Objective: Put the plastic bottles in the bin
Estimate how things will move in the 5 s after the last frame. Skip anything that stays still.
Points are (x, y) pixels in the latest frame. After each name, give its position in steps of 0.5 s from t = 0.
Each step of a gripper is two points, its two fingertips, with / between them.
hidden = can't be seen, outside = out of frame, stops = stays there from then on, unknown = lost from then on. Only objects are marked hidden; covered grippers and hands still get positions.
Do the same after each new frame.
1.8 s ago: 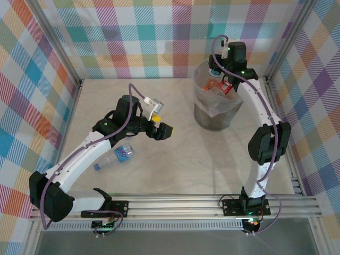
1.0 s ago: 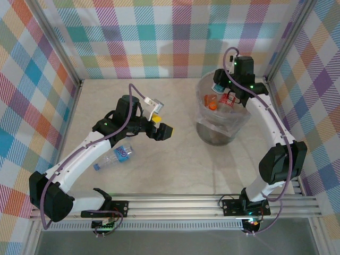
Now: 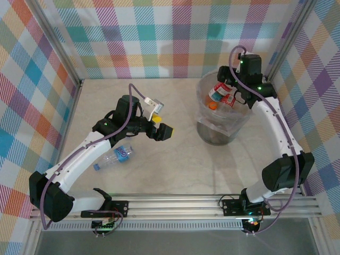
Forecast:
bottle with red and teal label: (220, 89) (219, 91) (219, 89) (218, 88) (216, 89) (213, 89) (210, 89) stops
clear bottle with white cap: hidden hidden hidden hidden hidden (130, 124) (130, 124) (130, 124) (130, 124) (131, 124) (140, 120)
robot's left gripper: (162, 120)/(174, 130) (162, 121)/(174, 130) (163, 121)/(174, 131) (163, 121)/(174, 130) (162, 120)/(174, 129) (140, 116)/(159, 123) (125, 123)/(145, 125) (115, 130)/(134, 126) (121, 130)/(137, 127) (124, 131)/(136, 129) (133, 128)/(140, 126)
robot's right gripper: (224, 71)/(242, 75) (223, 77)/(235, 78) (221, 73)/(231, 73) (217, 71)/(227, 70) (215, 71)/(224, 69) (210, 74)/(223, 72) (207, 88)/(220, 86) (174, 123)/(182, 117) (166, 133)/(175, 127) (167, 135)/(177, 130) (167, 131)/(182, 128)

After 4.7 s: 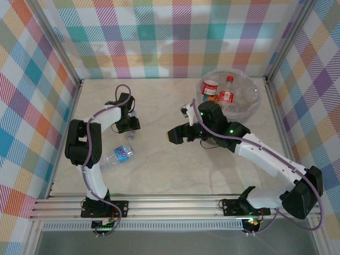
clear bottle with white cap: (132, 124) (146, 116) (159, 108) (168, 110) (172, 112) (184, 105) (218, 84) (225, 83) (226, 88) (226, 92) (223, 95)
robot's left gripper: (126, 131)/(136, 129) (139, 121)/(146, 119) (156, 119)/(161, 118) (165, 121)/(170, 122) (167, 122)/(174, 124) (162, 120)/(173, 125) (147, 124)/(159, 136) (143, 126)/(156, 138) (143, 128)/(157, 138) (144, 128)/(157, 138) (138, 128)/(154, 137)
robot's right gripper: (167, 135)/(178, 130) (168, 128)/(183, 127) (163, 111)/(176, 115) (164, 105)/(174, 108) (168, 105)/(175, 107) (180, 98)/(187, 99) (215, 77)/(223, 78) (217, 77)/(226, 77) (224, 80)/(233, 81) (220, 88)/(230, 90) (222, 85)/(235, 87)

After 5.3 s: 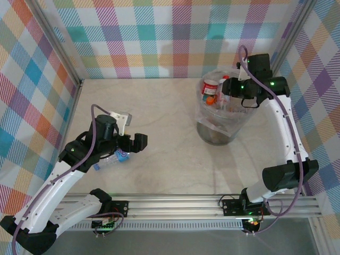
bottle with blue label and cap: (115, 157) (115, 157) (115, 157) (115, 157) (115, 157) (115, 157) (115, 157) (115, 157) (116, 160) (120, 163) (140, 156)
robot's left gripper: (126, 133)/(145, 138) (112, 144)/(132, 141) (107, 155)/(126, 146) (109, 154)/(128, 147) (111, 152)/(130, 148) (112, 139)/(131, 144) (113, 145)/(130, 152) (115, 147)/(131, 156) (118, 150)/(134, 158) (125, 151)/(137, 155) (139, 147)/(150, 147)
robot's right gripper: (225, 88)/(234, 90) (219, 94)/(229, 95) (219, 93)/(235, 94) (214, 95)/(230, 95) (213, 95)/(228, 94) (212, 92)/(227, 91) (212, 92)/(227, 91) (212, 95)/(227, 93) (213, 96)/(228, 94) (213, 98)/(228, 97) (207, 107)/(220, 108)

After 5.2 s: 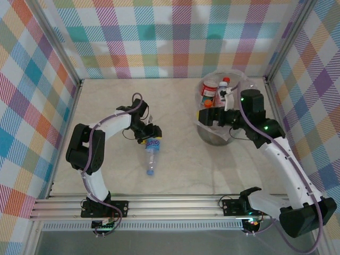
bin with clear plastic liner: (225, 106) (232, 108) (235, 108) stops
bottle with red and teal label: (209, 91) (217, 90) (220, 89) stops
clear bottle with white cap: (220, 99) (229, 100) (232, 100) stops
bottle with blue label and cap: (152, 152) (164, 149) (171, 147) (173, 147) (170, 148) (168, 148) (168, 148) (167, 148) (170, 147) (172, 144) (171, 126)
cola bottle with red cap: (220, 98) (226, 98) stops
robot's left gripper: (150, 142)/(160, 139) (164, 138)/(172, 133) (162, 138)/(176, 128) (154, 116)/(168, 112) (141, 127)/(155, 135) (135, 140)/(148, 153) (136, 141)/(148, 153) (137, 141)/(149, 153) (137, 141)/(150, 153) (138, 141)/(150, 154) (136, 141)/(147, 155)
robot's right gripper: (197, 114)/(209, 112) (199, 116)/(216, 113) (202, 115)/(219, 109) (188, 138)/(201, 134) (176, 141)/(192, 140) (165, 144)/(182, 144) (159, 144)/(175, 144) (157, 144)/(173, 141) (159, 145)/(174, 140) (162, 145)/(173, 140) (161, 124)/(173, 118)

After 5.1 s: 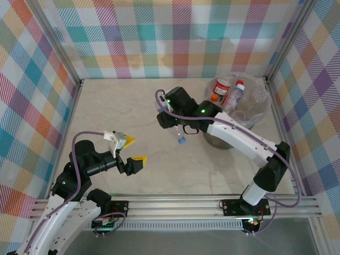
bottle with blue label and cap: (171, 121) (209, 94) (231, 93) (239, 96) (237, 90) (229, 95) (226, 98) stops
robot's right gripper: (162, 118)/(175, 111) (201, 87)/(216, 83) (227, 82)/(242, 78) (235, 83)/(250, 78) (230, 82)/(245, 77) (216, 94)/(229, 90) (217, 98)/(233, 94) (216, 89)/(238, 84) (215, 85)/(228, 83) (216, 89)/(228, 87) (215, 90)/(229, 86)

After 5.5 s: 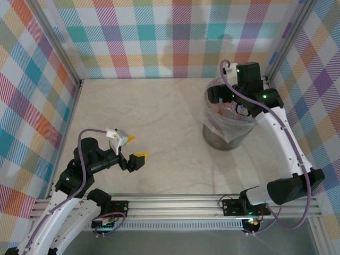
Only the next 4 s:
bin with clear plastic liner: (235, 110) (235, 110) (235, 110) (234, 110) (224, 107) (200, 105) (189, 104) stops
clear bottle with white cap: (238, 105) (238, 105) (239, 105) (237, 105) (228, 102) (205, 99) (193, 99) stops
bottle with blue label and cap: (226, 98) (226, 98) (226, 98) (225, 97) (215, 95) (191, 93) (180, 92) stops
bottle with orange cap: (216, 105) (216, 105) (216, 105) (215, 104) (206, 103) (182, 102) (171, 101) stops
cola bottle with red cap: (230, 101) (230, 101) (230, 101) (229, 101) (220, 98) (197, 96) (186, 96) stops
robot's left gripper: (135, 138)/(147, 152) (135, 138)/(147, 152) (135, 138)/(147, 152) (134, 138)/(147, 152) (134, 138)/(147, 152) (134, 138)/(147, 152) (132, 136)/(146, 149) (119, 128)/(137, 136) (113, 130)/(133, 132)
robot's right gripper: (212, 92)/(233, 87) (235, 82)/(258, 84) (263, 95)/(278, 108) (256, 92)/(266, 105) (247, 90)/(255, 101) (216, 91)/(226, 100) (214, 95)/(227, 103) (223, 99)/(241, 102) (227, 119)/(246, 121)

